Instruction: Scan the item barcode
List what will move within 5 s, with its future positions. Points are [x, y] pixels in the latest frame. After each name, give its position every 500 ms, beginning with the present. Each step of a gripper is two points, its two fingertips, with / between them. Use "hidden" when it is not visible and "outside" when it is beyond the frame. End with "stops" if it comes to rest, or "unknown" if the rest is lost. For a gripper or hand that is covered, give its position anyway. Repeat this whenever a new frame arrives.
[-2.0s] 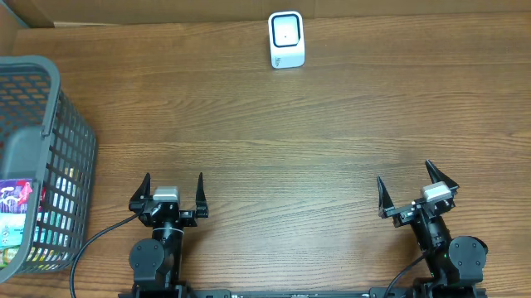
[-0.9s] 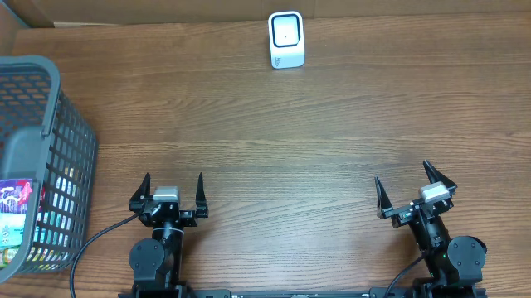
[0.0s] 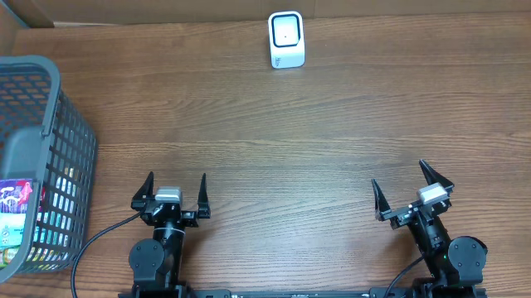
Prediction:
left gripper: [152, 171]/[205, 173] [153, 161]/[207, 169] [137, 132]/[203, 140] [127, 118]/[177, 131] [116, 103]/[151, 123] [106, 88]/[124, 114] [27, 124]/[47, 135] [6, 140]/[23, 143] [2, 151]/[17, 153] [2, 167]/[15, 174] [13, 202]/[18, 230]
right gripper: [373, 179]/[420, 160] [370, 181]/[417, 159] [375, 187]/[428, 155] [367, 167]/[403, 145] [360, 147]/[377, 134] [352, 127]/[352, 124] [352, 127]/[352, 125] [353, 129]/[353, 126] stops

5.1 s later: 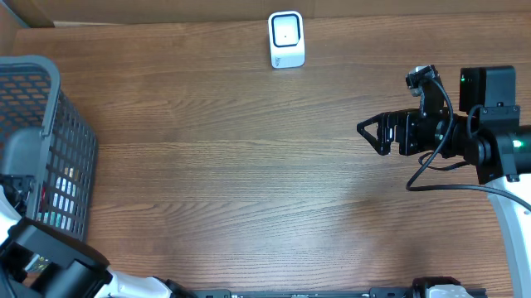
teal wipes packet: [18, 230] [18, 230] [18, 230] hidden hidden [93, 71] [262, 126] [300, 174] stops
left gripper: [15, 209]/[18, 242] [17, 212]/[20, 245] [17, 214]/[20, 244] [17, 217]/[20, 241] outside [89, 62]/[101, 79] [252, 114]/[274, 117] [276, 156]/[302, 159] [198, 72]/[201, 99] [2, 108]/[17, 118] outside

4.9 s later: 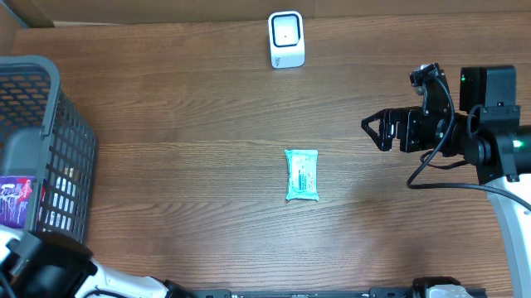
purple pack: [17, 204] [17, 204] [17, 204] [17, 204] [16, 202] [7, 152] [56, 79] [209, 124] [240, 163] [240, 157] [240, 157]
left gripper: outside outside [2, 166]/[19, 174] [6, 179]/[28, 184] [7, 183]/[29, 188] [3, 143]/[14, 155] [53, 63]/[72, 78] [207, 110]/[229, 110] [238, 139]/[256, 144] [229, 65]/[231, 93] outside

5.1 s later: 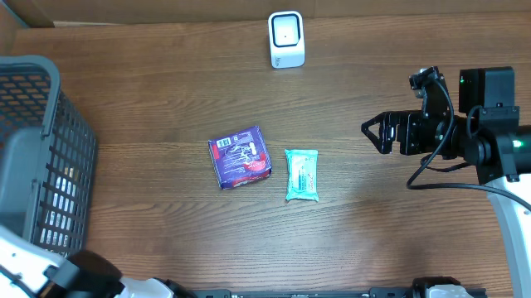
purple pack: [240, 157] [240, 157] [240, 157] [240, 157] [240, 157] [240, 157] [240, 157] [243, 158] [261, 161] [266, 161] [266, 161]
green and yellow packet: hidden hidden hidden hidden hidden [23, 81] [145, 91] [195, 158] [224, 160] stops
left gripper: outside outside [9, 234]/[11, 266] [12, 240]/[14, 267] [14, 211]/[20, 225] [17, 112]/[34, 108] [136, 99]/[156, 94] [183, 160]/[205, 155] [208, 154]/[230, 155] [169, 70]/[176, 100] [36, 89]/[46, 111]

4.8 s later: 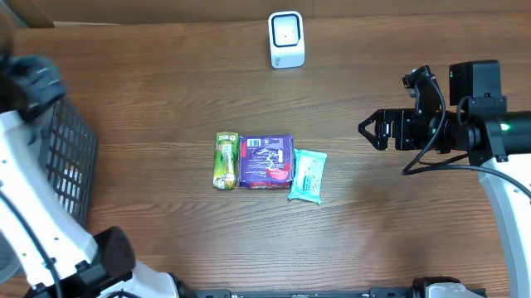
white tube with gold cap: [60, 207] [60, 207] [60, 207] [61, 207] [62, 206] [61, 204] [48, 191] hidden hidden hidden [177, 156]
left gripper: [50, 65]/[61, 93] [8, 136]/[16, 147] [17, 159]/[31, 165] [25, 165]/[43, 169] [34, 167]/[51, 170] [40, 168]/[55, 171] [31, 163]/[45, 161] outside outside outside [163, 126]/[176, 121]

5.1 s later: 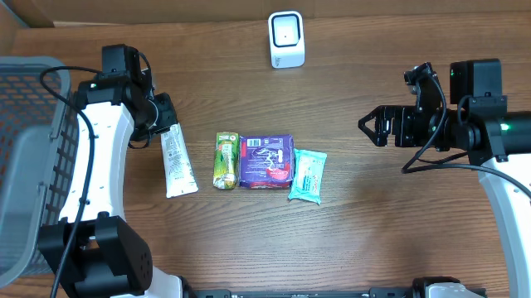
teal wipes packet: [308, 176] [308, 176] [308, 176] [308, 176] [308, 176] [308, 176] [308, 176] [308, 176] [307, 177] [315, 173] [353, 156]
left gripper: [163, 126]/[176, 121] [149, 110]/[161, 125] [136, 94]/[146, 129] [161, 82]/[171, 119] [171, 77]/[179, 114] stops
right gripper: [358, 125]/[358, 122] [358, 123]/[358, 120] [358, 120]/[358, 118] [326, 145]/[326, 140] [312, 164]/[313, 143] [316, 170]/[317, 144] [315, 173]/[316, 147] [314, 175]/[317, 151] [315, 176]/[318, 155] [322, 171]/[324, 155] [347, 151]/[348, 137]

